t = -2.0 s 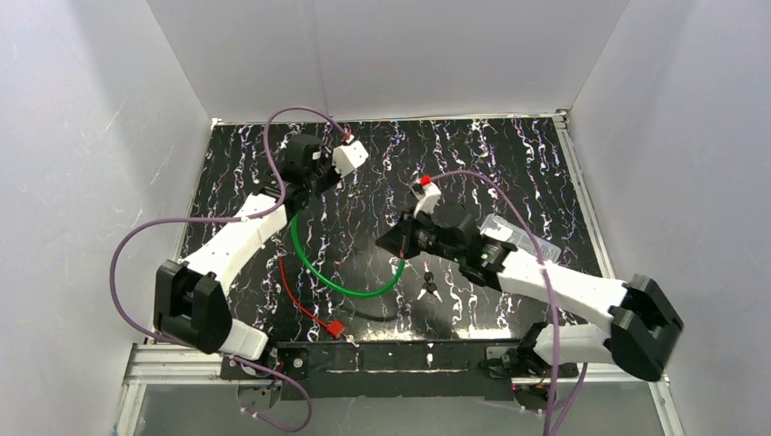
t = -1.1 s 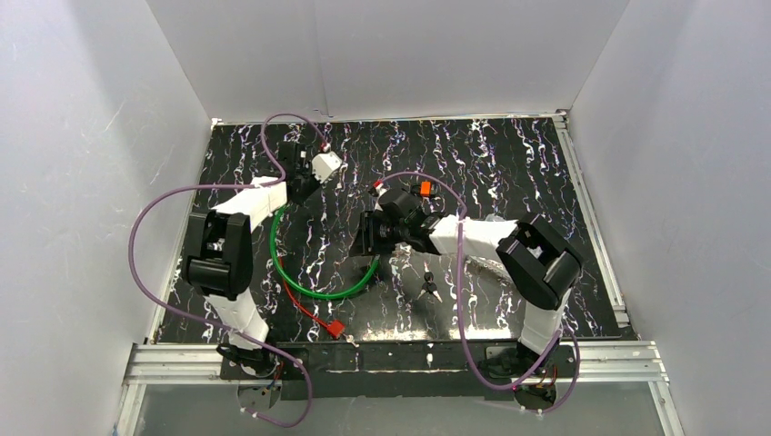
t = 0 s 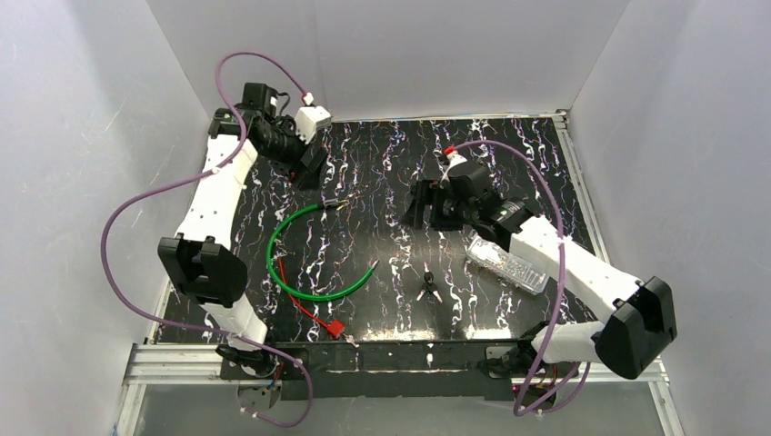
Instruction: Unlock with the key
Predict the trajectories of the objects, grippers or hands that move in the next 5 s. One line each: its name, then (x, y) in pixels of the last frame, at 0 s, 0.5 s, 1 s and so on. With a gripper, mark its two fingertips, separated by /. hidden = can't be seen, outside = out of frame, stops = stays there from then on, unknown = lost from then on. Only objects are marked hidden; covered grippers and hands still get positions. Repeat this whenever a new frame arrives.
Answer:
orange and black padlock: hidden (424, 189) (424, 189) (424, 189) (424, 189) (422, 196) (409, 232) (396, 267) stops
left gripper: (316, 188)/(296, 187) (321, 219)/(299, 213) (323, 229)/(298, 222) (323, 226)/(299, 219) (324, 223)/(300, 216) (321, 223)/(296, 218) (319, 229)/(294, 225) (317, 235)/(292, 231) (311, 242)/(285, 245) (304, 244)/(279, 256) (303, 250)/(278, 263)
right gripper: (410, 204)/(404, 225) (433, 174)/(432, 197) (425, 152)/(425, 172) (422, 165)/(424, 183) (420, 177)/(422, 193) (418, 189)/(421, 204) (406, 223)/(410, 239) (394, 258)/(399, 273) (403, 247)/(405, 270) (426, 250)/(425, 272) (442, 262)/(440, 283)

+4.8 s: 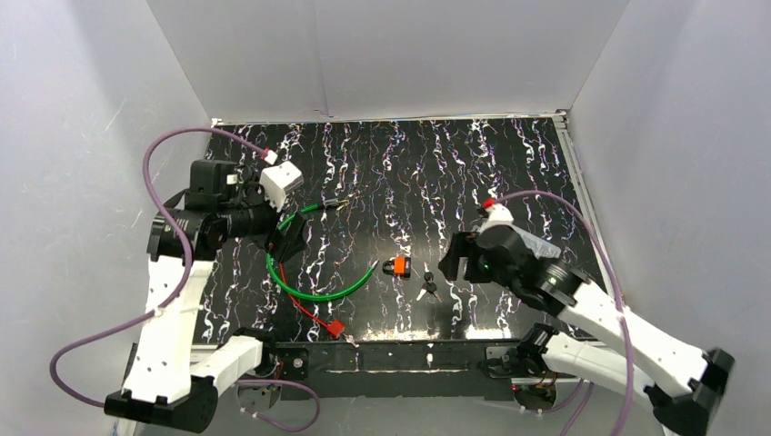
bunch of black-headed keys: (429, 287) (429, 287) (429, 287) (429, 287) (428, 287) (428, 285) (428, 278) (419, 277) (410, 276) (410, 279) (401, 279)
left gripper: (304, 248)/(278, 261) (302, 252)/(278, 266) (302, 255)/(277, 269) (302, 258)/(277, 271) (305, 263)/(279, 275) (316, 273)/(290, 285) (337, 295)/(319, 313) (371, 274)/(361, 310) (406, 253)/(404, 307) (405, 251)/(399, 301) (401, 258)/(398, 284)
right gripper: (445, 258)/(442, 278) (438, 268)/(437, 291) (431, 276)/(432, 297) (427, 280)/(429, 294) (427, 282)/(430, 291) (427, 281)/(430, 287) (430, 274)/(431, 278) (423, 273)/(424, 277) (417, 272)/(417, 276) (416, 277)/(416, 281) (406, 275)/(406, 278)

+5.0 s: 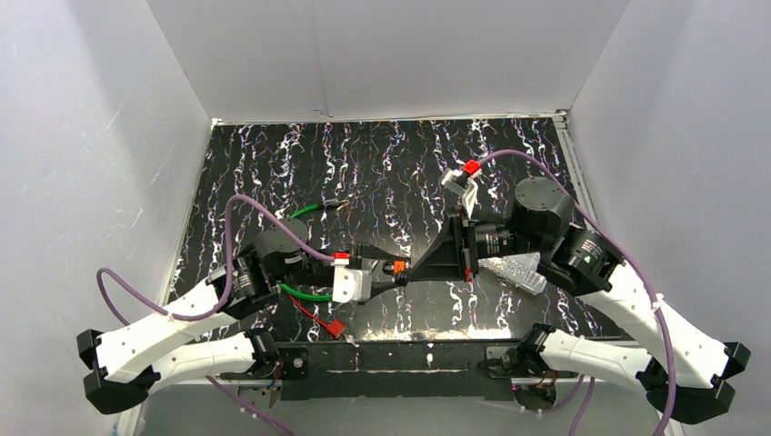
bunch of black-headed keys: (401, 279) (399, 279) (398, 281) (396, 284) (390, 300) hidden hidden hidden hidden hidden hidden
left gripper: (401, 258)/(398, 284) (396, 272)/(398, 294) (395, 279)/(395, 288) (394, 282)/(394, 285) (388, 294)/(385, 297) (385, 285)/(383, 288) (379, 281)/(377, 284) (367, 277)/(364, 279) (356, 266)/(352, 267) (353, 262)/(349, 263) (347, 258)/(343, 260)
right gripper: (406, 275)/(406, 278) (405, 275)/(405, 278) (405, 275)/(405, 280) (408, 276)/(408, 283) (428, 263)/(420, 281) (417, 264)/(417, 278) (403, 259)/(409, 269) (386, 252)/(390, 262) (379, 259)/(379, 271) (378, 266)/(384, 279) (382, 268)/(388, 283)

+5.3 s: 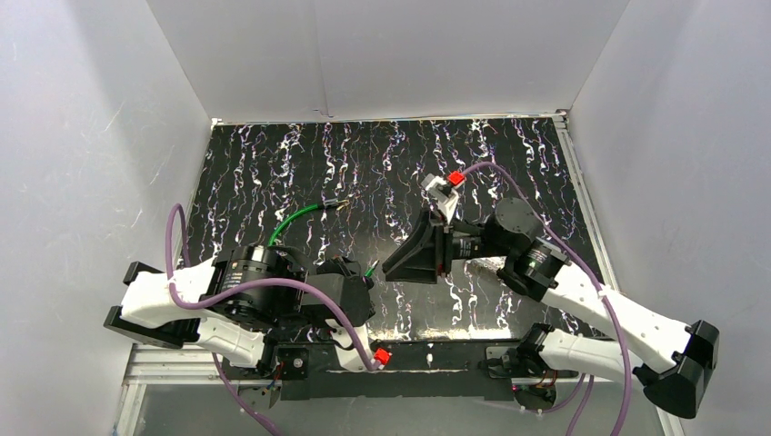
left gripper: (343, 258)/(340, 259) (345, 258)/(341, 259) (346, 258)/(343, 259) (348, 259)/(345, 260) (349, 258)/(345, 260) (355, 261)/(352, 263) (360, 271)/(357, 273) (359, 297)/(354, 298) (371, 306)/(367, 309) (377, 297)/(372, 299) (377, 296)/(371, 299)
right gripper: (382, 266)/(385, 281) (372, 266)/(373, 281) (372, 266)/(369, 280) (369, 270)/(368, 282) (378, 261)/(375, 281) (382, 261)/(381, 282) (389, 262)/(387, 282) (412, 259)/(410, 281) (389, 270)/(388, 290) (383, 282)/(386, 298) (384, 286)/(385, 292)

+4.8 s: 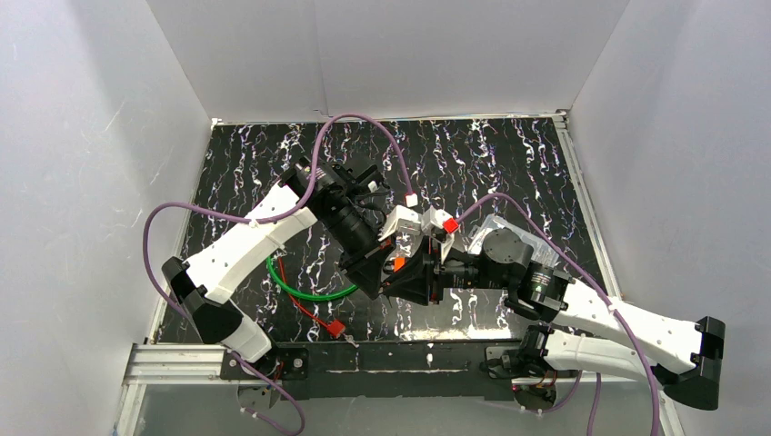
bunch of black-headed keys: (385, 290) (389, 292) (398, 282) (392, 273) (390, 270) hidden hidden hidden (377, 261) (382, 265) (384, 265)
left gripper: (377, 296)/(372, 299) (375, 295)/(367, 299) (358, 294)/(352, 300) (382, 281)/(376, 288) (386, 278)/(382, 282) (376, 278)/(372, 282) (353, 277)/(349, 278) (337, 255)/(334, 255) (363, 236)/(363, 240) (372, 242)/(372, 246) (374, 241)/(374, 245)
right gripper: (383, 284)/(384, 293) (386, 287)/(388, 291) (398, 276)/(399, 279) (395, 267)/(396, 270) (394, 263)/(395, 268) (418, 263)/(413, 278) (446, 258)/(437, 273) (438, 252)/(426, 264) (387, 247)/(389, 253) (389, 251)/(385, 259) (390, 240)/(388, 252)

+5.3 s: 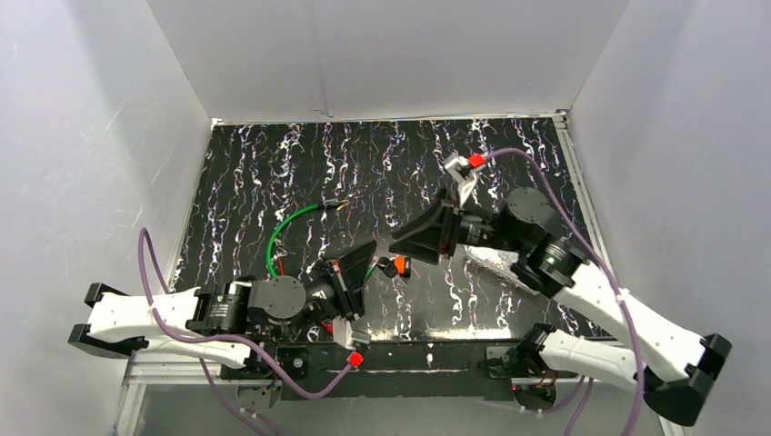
bunch of black-headed keys: (385, 265) (389, 267) (392, 268) (392, 268) (392, 266) (390, 265) (390, 267) (389, 270) (396, 273) (407, 279) (413, 282)
left gripper: (376, 241)/(376, 245) (380, 241)/(380, 245) (380, 240)/(380, 244) (379, 238)/(379, 242) (381, 238)/(381, 242) (382, 240)/(382, 243) (381, 239)/(382, 243) (380, 239)/(381, 243) (383, 237)/(382, 251) (389, 236)/(383, 264) (393, 235)/(384, 271)
right gripper: (390, 234)/(389, 248) (381, 251)/(382, 262) (384, 260)/(387, 266) (386, 258)/(388, 264) (386, 252)/(389, 258) (384, 247)/(387, 253) (385, 251)/(388, 257) (387, 258)/(390, 263) (392, 261)/(395, 266) (401, 266)/(403, 271) (406, 269)/(408, 273)

